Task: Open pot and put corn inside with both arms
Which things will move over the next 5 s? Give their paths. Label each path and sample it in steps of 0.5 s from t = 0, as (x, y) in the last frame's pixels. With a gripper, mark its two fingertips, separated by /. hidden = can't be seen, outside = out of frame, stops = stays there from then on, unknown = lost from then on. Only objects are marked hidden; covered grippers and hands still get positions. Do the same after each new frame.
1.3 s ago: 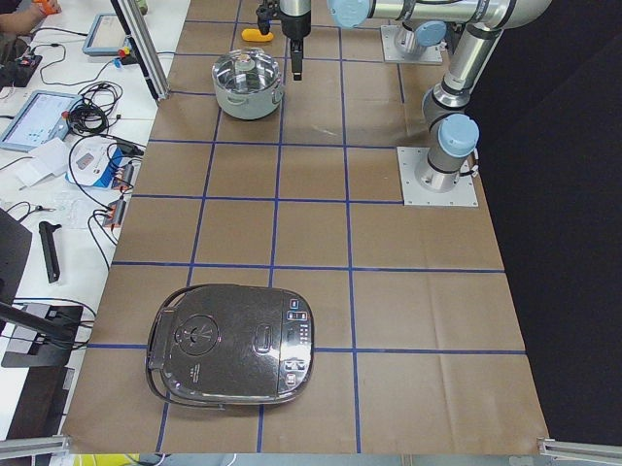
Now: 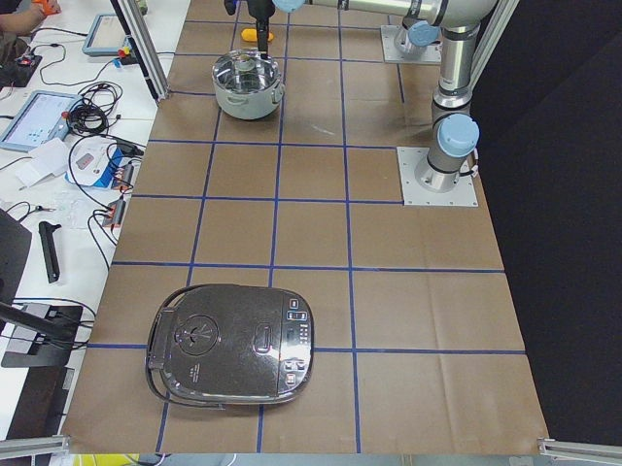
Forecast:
glass pot lid: (246, 71) (246, 71) (246, 71) (246, 71) (245, 72) (241, 79) (235, 95) (239, 142) (241, 160) stops
yellow corn cob: (257, 35) (257, 35) (257, 35) (257, 35) hidden hidden hidden (244, 57) hidden hidden hidden
left gripper: (263, 58)/(263, 51) (250, 56)/(250, 49) (247, 60)/(247, 54) (245, 65)/(245, 59) (243, 66)/(243, 61) (237, 73)/(238, 68) (230, 88)/(231, 83) (234, 138)/(235, 131) (236, 158)/(237, 150) (240, 155)/(241, 145) (253, 125)/(254, 116)
right gripper: outside outside outside outside outside outside outside (240, 58)/(240, 53) (242, 71)/(242, 66) (244, 84)/(244, 78) outside

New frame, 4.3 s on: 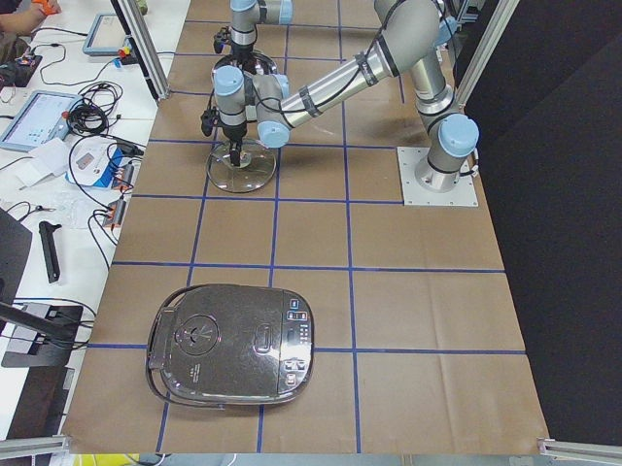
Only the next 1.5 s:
left gripper: (236, 165)/(237, 154) (249, 135)/(250, 125) (262, 105)/(263, 96) (272, 81)/(273, 73)

